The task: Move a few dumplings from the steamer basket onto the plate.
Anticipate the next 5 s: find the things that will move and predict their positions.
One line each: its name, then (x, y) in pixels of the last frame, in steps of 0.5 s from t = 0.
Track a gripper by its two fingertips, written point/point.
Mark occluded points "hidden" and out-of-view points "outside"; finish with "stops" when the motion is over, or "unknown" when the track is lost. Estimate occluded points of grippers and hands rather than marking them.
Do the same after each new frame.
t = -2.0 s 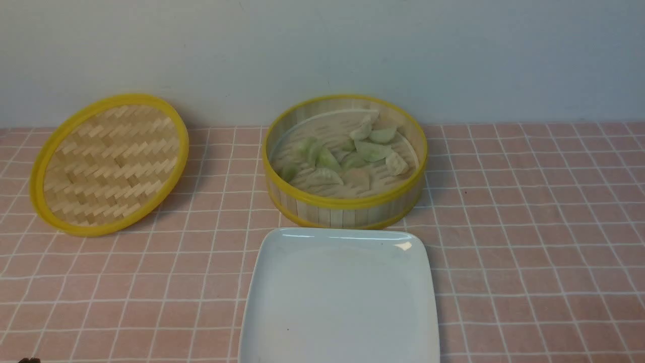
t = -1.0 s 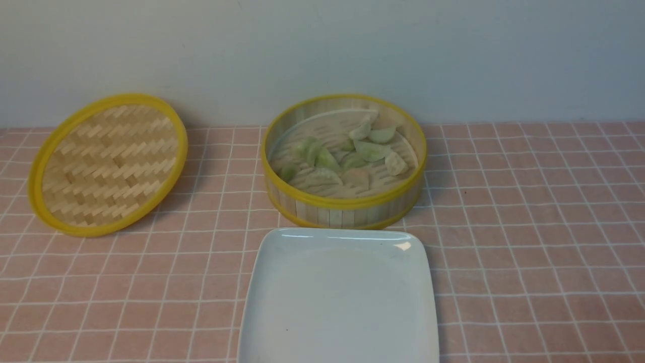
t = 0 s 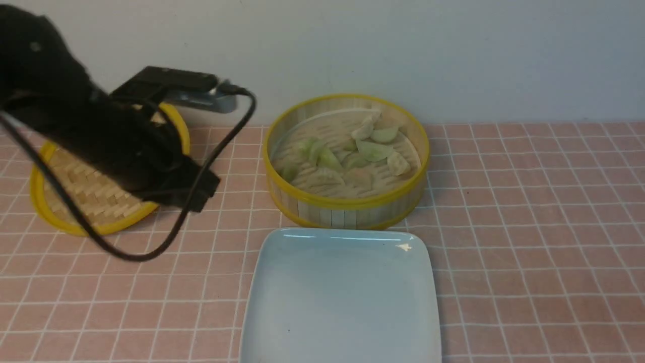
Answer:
pale dumpling: (326, 177) (326, 177) (326, 173) (329, 153) (330, 151) (325, 225) (321, 299) stops
pale dumpling: (396, 162) (396, 162) (396, 162) (396, 162) (396, 162) (396, 162) (396, 162) (396, 162) (397, 163) (401, 151) (389, 181)
robot's left gripper: (197, 206)/(197, 206) (308, 163)/(310, 164) (314, 169)/(333, 183) (317, 166)/(326, 172) (313, 156)/(323, 162) (314, 274)/(324, 280) (308, 244)/(319, 251) (253, 174)/(253, 174) (207, 210)/(207, 210) (198, 209)/(198, 209) (179, 208)/(179, 208)
robot's right gripper: outside outside outside outside outside outside (550, 166)/(550, 166) (410, 128)/(417, 125) (388, 158)/(408, 147) (390, 150)/(401, 143) (382, 180)/(396, 174)

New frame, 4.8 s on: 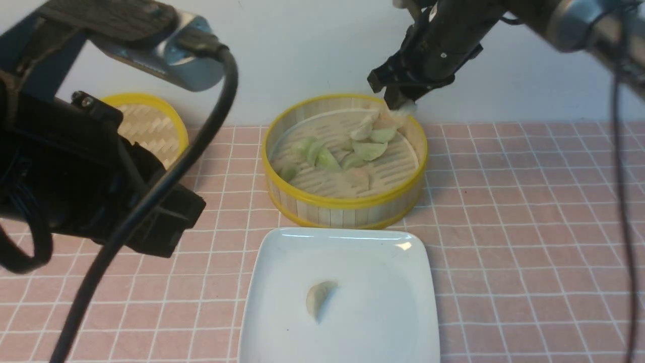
pale dumpling: (402, 108) (370, 290) (405, 293) stops
robot's left gripper: (192, 212)/(192, 212) (172, 207)/(172, 207) (178, 213)/(178, 213) (208, 202)/(208, 202) (229, 184)/(229, 184) (86, 240)/(86, 240) (31, 295)/(31, 295) (20, 326)/(20, 326) outside stops
robot's right gripper: (391, 102)/(404, 97) (359, 287)/(372, 278) (361, 252)/(389, 238) (597, 191)/(597, 191) outside outside outside outside outside outside outside

